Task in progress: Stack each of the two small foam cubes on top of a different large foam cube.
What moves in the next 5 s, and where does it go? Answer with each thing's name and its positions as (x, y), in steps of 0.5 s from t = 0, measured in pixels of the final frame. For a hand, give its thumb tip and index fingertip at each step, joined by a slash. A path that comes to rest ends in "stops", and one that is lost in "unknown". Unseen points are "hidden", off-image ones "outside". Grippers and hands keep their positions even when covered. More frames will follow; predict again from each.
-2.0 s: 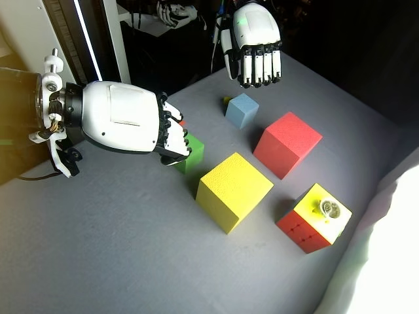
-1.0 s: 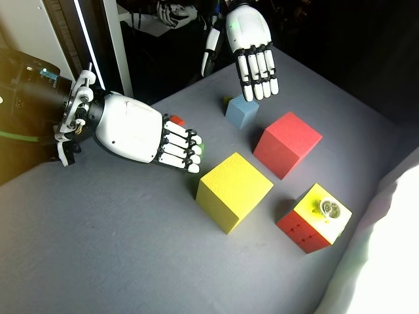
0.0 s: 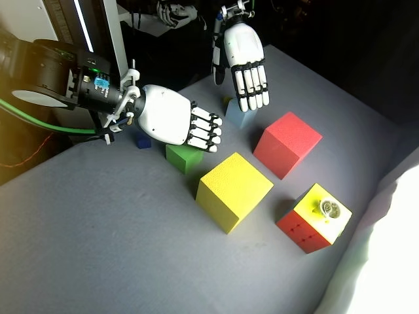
small green foam cube: (185, 153) (185, 153) hidden hidden hidden hidden hidden hidden hidden (227, 117) (240, 122)
small light blue foam cube: (242, 111) (242, 111) (242, 111) (242, 111) (242, 111) (241, 110) (238, 107) (242, 103) (252, 93) (264, 92) (275, 93)
left white robot hand: (174, 128)/(221, 122) (178, 136)/(228, 135) (177, 143)/(222, 146) (176, 144)/(220, 149) (176, 145)/(219, 151) (176, 145)/(216, 152) (179, 145)/(204, 151) (186, 137)/(209, 142) (213, 108)/(236, 109) (232, 105)/(258, 103) (245, 108)/(274, 111)
right white robot hand: (218, 84)/(244, 111) (219, 91)/(243, 118) (222, 96)/(247, 123) (223, 98)/(248, 126) (224, 100)/(249, 127) (225, 101)/(248, 127) (225, 100)/(244, 119) (228, 97)/(249, 116) (237, 82)/(260, 105) (245, 78)/(271, 105) (257, 80)/(285, 107)

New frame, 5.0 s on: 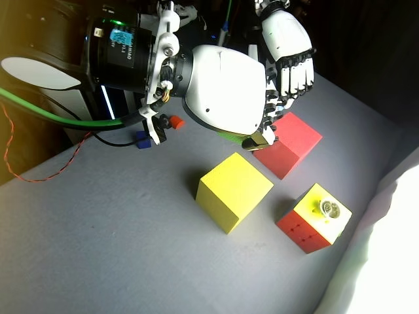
small green foam cube: (240, 122) hidden hidden hidden hidden hidden hidden hidden (247, 169) stops
small light blue foam cube: (275, 93) (281, 102) (289, 110) (294, 116) (297, 118) (299, 120) (299, 120) stops
left white robot hand: (245, 108)/(274, 111) (247, 139)/(281, 141) (254, 144)/(287, 146) (251, 152)/(282, 157) (247, 158)/(278, 165) (246, 161)/(278, 170) (245, 163)/(278, 175) (243, 162)/(278, 176) (229, 150)/(286, 186) (237, 141)/(306, 188) (235, 139)/(317, 211)
right white robot hand: (257, 80)/(285, 107) (264, 96)/(291, 117) (272, 103)/(298, 126) (278, 111)/(305, 131) (281, 114)/(309, 135) (283, 116)/(310, 137) (283, 116)/(311, 137) (282, 118)/(308, 145) (271, 120)/(318, 147) (258, 117)/(315, 146) (246, 111)/(307, 142)

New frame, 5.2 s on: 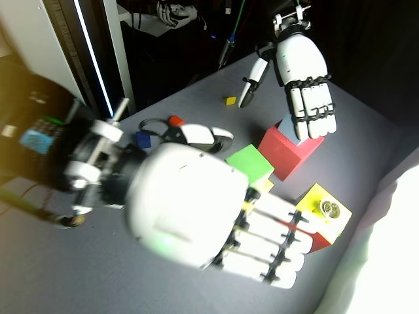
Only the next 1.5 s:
left white robot hand: (232, 140)/(318, 226) (197, 147)/(279, 215) (198, 148)/(276, 214) (200, 150)/(273, 213)
right white robot hand: (241, 107)/(302, 139) (227, 97)/(276, 131) (210, 77)/(242, 111) (195, 54)/(215, 86)

